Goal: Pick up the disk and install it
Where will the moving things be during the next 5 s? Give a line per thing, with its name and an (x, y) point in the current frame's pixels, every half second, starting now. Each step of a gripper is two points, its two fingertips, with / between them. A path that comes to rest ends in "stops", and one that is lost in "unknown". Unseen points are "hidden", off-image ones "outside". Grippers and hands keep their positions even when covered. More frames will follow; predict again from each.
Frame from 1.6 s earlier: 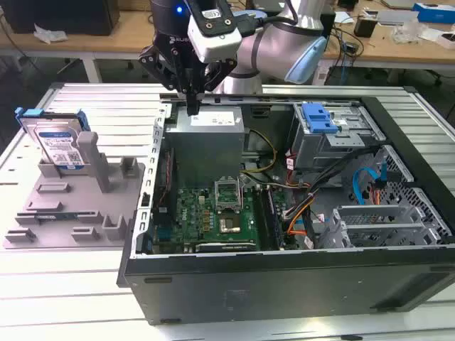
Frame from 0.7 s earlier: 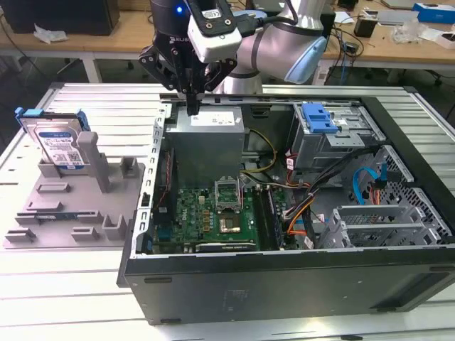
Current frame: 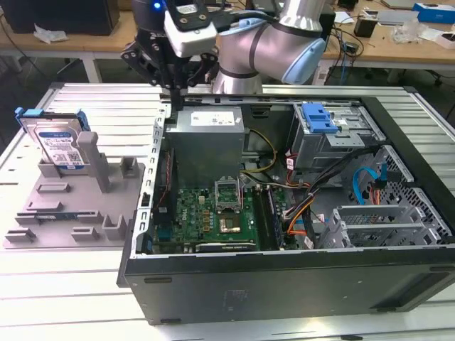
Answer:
gripper: (189, 107)/(189, 107) (170, 104)/(169, 104) (154, 101)/(154, 101) (136, 97)/(135, 97) (119, 93)/(118, 93) (99, 91)/(98, 91) (84, 89)/(83, 89) (71, 88)/(71, 88) stops

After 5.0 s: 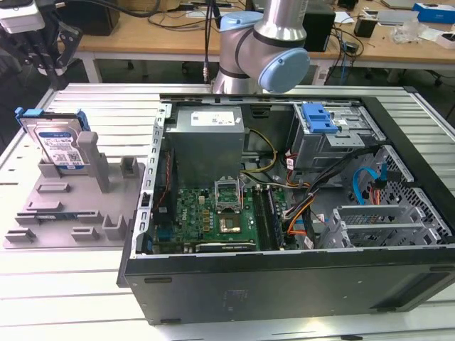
gripper: (68, 88)/(68, 88) (68, 88)/(68, 88) (68, 87)/(67, 87) (67, 88)/(67, 88) (72, 87)/(60, 89) (76, 85)/(55, 90) (75, 85)/(55, 91) stops

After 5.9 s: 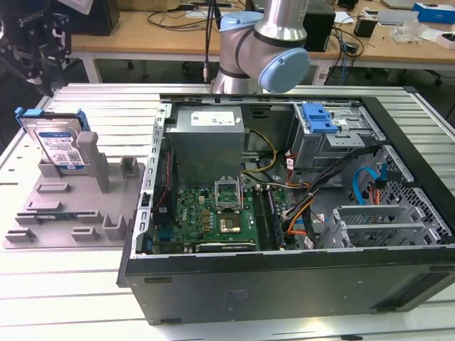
gripper: (68, 85)/(55, 95) (66, 86)/(55, 96) (66, 86)/(55, 96) (69, 87)/(58, 97) (69, 85)/(60, 96) (59, 87)/(49, 98) (56, 88)/(47, 99) (55, 90)/(47, 100) (51, 92)/(44, 102) (47, 94)/(40, 104) (44, 94)/(38, 105)

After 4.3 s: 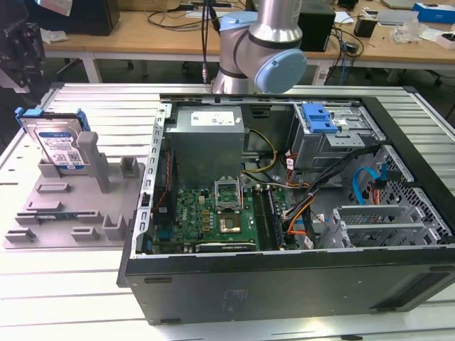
gripper: (48, 93)/(41, 104) (45, 94)/(39, 105) (41, 94)/(35, 105) (41, 93)/(34, 106) (42, 95)/(35, 107) (43, 96)/(36, 109) (44, 99)/(37, 112) (45, 101)/(38, 114) (45, 104)/(38, 117) stops

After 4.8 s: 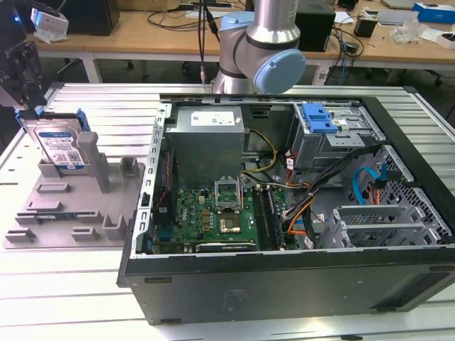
gripper: (46, 106)/(39, 119) (47, 108)/(40, 121) (47, 110)/(41, 123) (48, 111)/(41, 124) (48, 113)/(42, 126) (49, 114)/(42, 127) (50, 115)/(43, 128) (50, 116)/(44, 129) (51, 117)/(44, 131) stops

